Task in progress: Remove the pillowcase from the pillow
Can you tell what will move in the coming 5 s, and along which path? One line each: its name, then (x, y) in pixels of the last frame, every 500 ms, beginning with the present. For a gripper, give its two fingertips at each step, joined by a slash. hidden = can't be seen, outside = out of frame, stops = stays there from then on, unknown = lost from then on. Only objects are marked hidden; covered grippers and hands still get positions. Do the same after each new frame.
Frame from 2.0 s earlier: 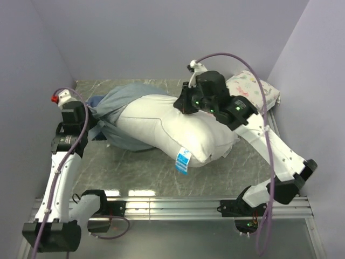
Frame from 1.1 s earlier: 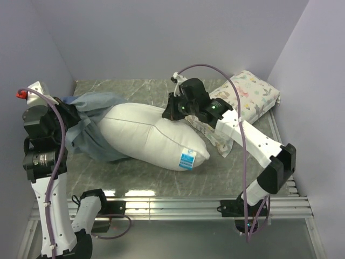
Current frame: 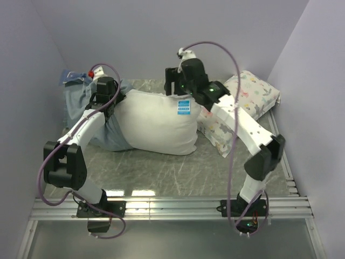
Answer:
white pillow: (150, 122) (152, 122) (152, 120) (152, 114) (155, 116) (161, 125) (170, 128) (173, 127) (173, 133) (166, 147) (168, 146)
blue-grey pillowcase: (94, 112) (95, 112) (96, 113) (102, 110) (104, 105) (113, 102) (123, 105) (122, 105) (121, 106) (115, 113) (114, 110)
robot's left gripper: (121, 94)/(121, 94) (124, 93)/(124, 93) (122, 93)/(125, 91) (104, 86)/(121, 79) (108, 116)/(125, 112) (119, 120)/(121, 120) (97, 113)/(97, 113) (94, 114)/(94, 114) (92, 113)/(92, 113) (88, 115)/(88, 115) (90, 108)/(90, 108)
robot's right gripper: (164, 88)/(180, 86) (143, 121)/(160, 112) (148, 127)/(149, 126) (151, 117)/(151, 117) (153, 116)/(153, 116) (157, 115)/(157, 115) (173, 107)/(173, 107) (178, 107)/(178, 107) (180, 115)/(180, 115) (155, 129)/(171, 120) (128, 158)/(137, 141)

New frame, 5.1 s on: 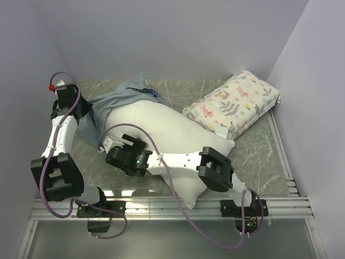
white pillow: (168, 146) (170, 136) (171, 133) (170, 137) (170, 141) (175, 139) (183, 116) (170, 123) (157, 132) (145, 138) (139, 141)
blue-grey pillowcase: (114, 110) (116, 100) (122, 95) (123, 100) (114, 111) (110, 123) (102, 110) (100, 114) (98, 121) (94, 126) (88, 128)
robot's left gripper: (90, 107)/(90, 107) (90, 94)/(103, 86) (104, 95)/(119, 88) (115, 106)/(120, 104) (95, 97)/(95, 97) (89, 103)/(90, 103) (66, 99)/(66, 98) (70, 96)/(70, 95) (89, 127)/(96, 119) (81, 115)/(95, 104) (108, 109)/(125, 105)
robot's right gripper: (131, 154)/(139, 139) (138, 123)/(138, 123) (145, 109)/(145, 109) (146, 114)/(146, 114) (154, 120)/(154, 120) (170, 116)/(170, 116) (184, 90)/(184, 90) (172, 89)/(172, 89) (138, 106)/(138, 106) (117, 102)/(128, 102) (148, 88)/(162, 88)

